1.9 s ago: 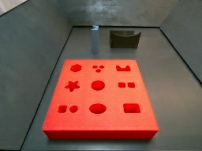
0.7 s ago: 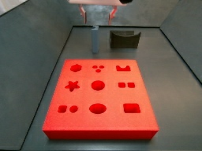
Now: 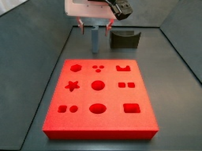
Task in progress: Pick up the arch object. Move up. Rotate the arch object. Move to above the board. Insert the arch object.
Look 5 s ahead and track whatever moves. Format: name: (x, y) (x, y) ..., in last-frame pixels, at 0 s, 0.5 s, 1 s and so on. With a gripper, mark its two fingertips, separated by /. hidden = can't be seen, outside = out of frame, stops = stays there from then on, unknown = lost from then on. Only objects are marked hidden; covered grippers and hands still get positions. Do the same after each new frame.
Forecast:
blue arch peg: (95, 39) (92, 40) (93, 39) (94, 37) (94, 28) (90, 12) (86, 1) stops
gripper: (106, 36)/(85, 35) (101, 37)/(89, 36) (99, 36)/(90, 35) (101, 34)/(92, 33) (102, 24)/(92, 23) (97, 9)/(87, 8) outside outside outside outside outside

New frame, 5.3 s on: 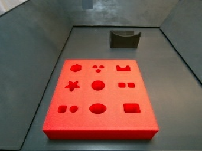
blue arch peg: (87, 0) (87, 0) (87, 9) (88, 22) (88, 33) stops
gripper: outside outside (88, 6)/(88, 3) (89, 21)/(89, 18) (89, 33)/(90, 29) (89, 35)/(90, 28) (89, 25)/(90, 18) (90, 20)/(87, 13) (94, 20)/(84, 14) (97, 19)/(81, 15) (98, 18)/(79, 16)

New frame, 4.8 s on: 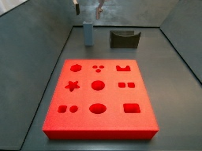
blue arch peg: (88, 34) (88, 34) (88, 34) (88, 34) (90, 30) (92, 16) (93, 1) (92, 0) hidden hidden (110, 3)
gripper: (98, 19)/(80, 15) (99, 18)/(79, 16) (98, 21)/(78, 21) (98, 32)/(79, 31) (95, 30)/(86, 30) (97, 15)/(88, 16) outside outside outside outside outside

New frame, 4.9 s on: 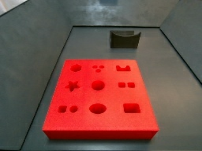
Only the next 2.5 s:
blue arch peg: (109, 0) (118, 17) (127, 35) (131, 47) (128, 52) (127, 60)
gripper: outside (133, 16)/(117, 16) (137, 39)/(123, 38) (141, 51)/(127, 50) (134, 55)/(121, 54) (135, 60)/(122, 60)

